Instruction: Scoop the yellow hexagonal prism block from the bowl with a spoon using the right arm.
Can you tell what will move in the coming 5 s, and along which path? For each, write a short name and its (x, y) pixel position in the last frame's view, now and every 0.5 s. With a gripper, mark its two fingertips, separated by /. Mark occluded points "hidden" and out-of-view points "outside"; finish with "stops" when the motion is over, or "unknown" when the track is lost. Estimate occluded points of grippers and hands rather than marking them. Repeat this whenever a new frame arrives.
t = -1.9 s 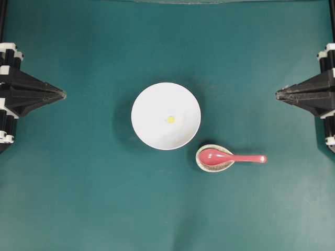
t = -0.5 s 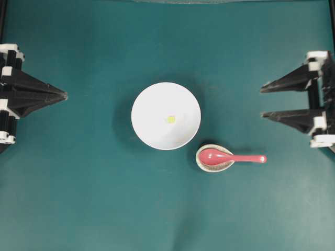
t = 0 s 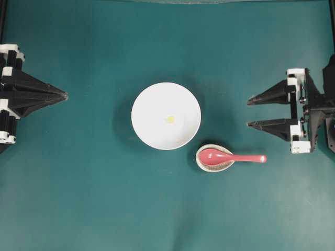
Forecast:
robot's right gripper: (251, 129)/(250, 94) (251, 143)/(249, 110) (246, 154)/(245, 122) (240, 170)/(238, 139) (239, 170)/(238, 139) (239, 169)/(238, 139) (239, 169)/(237, 139) (238, 168)/(237, 140) (238, 167)/(237, 141) stops

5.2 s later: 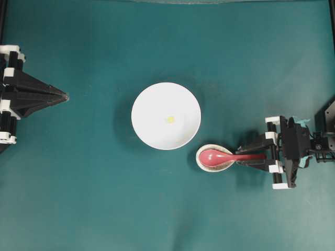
robot's right gripper: (240, 167)/(238, 143) (241, 168)/(239, 144) (237, 175)/(234, 143) (240, 169)/(238, 138) (241, 168)/(240, 137) (240, 168)/(239, 137) (240, 166)/(239, 140) (237, 165)/(236, 146) (238, 171)/(237, 142) (239, 167)/(238, 138) (242, 167)/(241, 138)

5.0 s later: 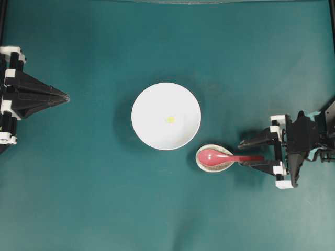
red spoon: (229, 157) (229, 157) (229, 157) (229, 157) (229, 158) (227, 158) (219, 152) (205, 135) (197, 118) (193, 113) (190, 115)
robot's right gripper: (242, 167)/(241, 138) (241, 169)/(240, 140) (240, 169)/(239, 141) (240, 168)/(239, 143) (239, 165)/(239, 147) (241, 165)/(240, 147) (235, 163)/(233, 144) (214, 145)/(214, 125) (208, 125)/(211, 107) (206, 125)/(211, 108) (200, 118)/(207, 101)

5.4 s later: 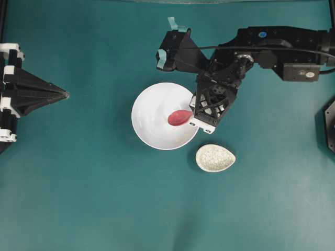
red spoon: (188, 116) (193, 118) (192, 119) (184, 115) (174, 112) (167, 112) (168, 112) (169, 112) (174, 110) (175, 107) (178, 98)
yellow hexagonal block: hidden (171, 120) (171, 120) (163, 117) (151, 114) (143, 113) (147, 113) (150, 112) (153, 108) (155, 103) (158, 95)
robot's right gripper: (198, 119)/(205, 103) (202, 121)/(208, 105) (200, 122)/(207, 106) (189, 120)/(196, 104) (176, 115)/(183, 100) (168, 115)/(175, 99) (164, 113)/(170, 97) (172, 114)/(179, 99) (180, 114)/(186, 98) (184, 112)/(189, 96) (191, 106)/(195, 87)

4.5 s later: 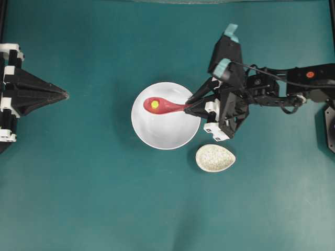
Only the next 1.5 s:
red spoon: (175, 107) (177, 98) (179, 95) (179, 95)
yellow hexagonal block: (155, 104) (158, 96) (159, 93) (160, 93)
robot's right gripper: (184, 113)/(189, 96) (190, 107)/(194, 88) (195, 102)/(199, 83) (195, 103)/(199, 84)

